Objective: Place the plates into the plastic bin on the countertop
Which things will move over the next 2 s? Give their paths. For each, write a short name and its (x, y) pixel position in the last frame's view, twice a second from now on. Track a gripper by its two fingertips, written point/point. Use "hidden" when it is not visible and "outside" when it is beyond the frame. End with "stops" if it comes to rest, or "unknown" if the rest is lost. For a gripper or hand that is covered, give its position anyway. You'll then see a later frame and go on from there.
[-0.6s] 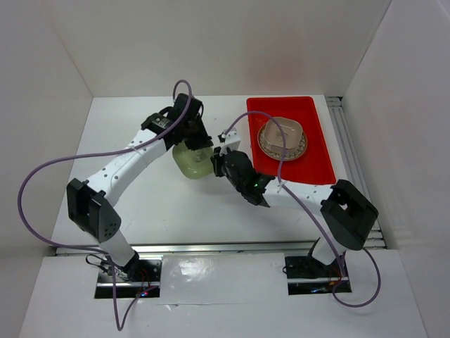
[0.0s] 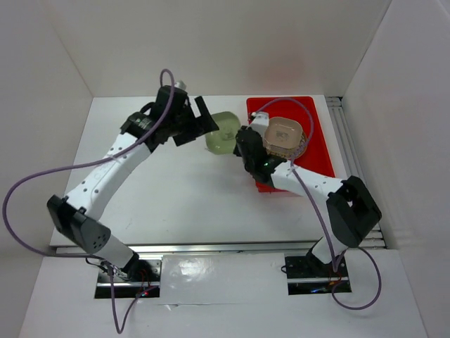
green square plate: (224, 132) (274, 119) (283, 127) (281, 132) (281, 132)
robot's left gripper: (195, 137)/(217, 127) (169, 146)/(190, 136) (164, 151)/(184, 141) (158, 151)/(178, 142) (142, 160)/(164, 156)
robot's right gripper: (239, 139)/(242, 139) (300, 126)/(302, 127) (289, 125)/(301, 134) (268, 116)/(291, 124) (272, 150)/(300, 151)

